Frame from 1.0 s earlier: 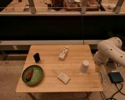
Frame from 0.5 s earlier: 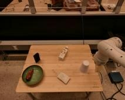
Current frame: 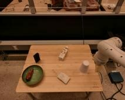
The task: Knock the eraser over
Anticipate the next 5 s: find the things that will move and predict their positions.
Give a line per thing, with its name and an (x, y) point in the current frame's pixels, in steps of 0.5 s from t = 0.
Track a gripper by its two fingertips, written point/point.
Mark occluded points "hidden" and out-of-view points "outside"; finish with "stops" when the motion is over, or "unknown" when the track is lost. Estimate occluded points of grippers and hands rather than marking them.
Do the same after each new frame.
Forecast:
robot's right gripper: (96, 71)/(93, 59) (96, 71)/(93, 59) (90, 67)/(86, 56) (77, 61)/(74, 54) (67, 57)/(65, 54) (59, 55)/(57, 53) (53, 54)/(51, 52) (51, 54)/(49, 52) (44, 54)/(43, 53) (41, 54)/(39, 53) (39, 54)/(37, 52)

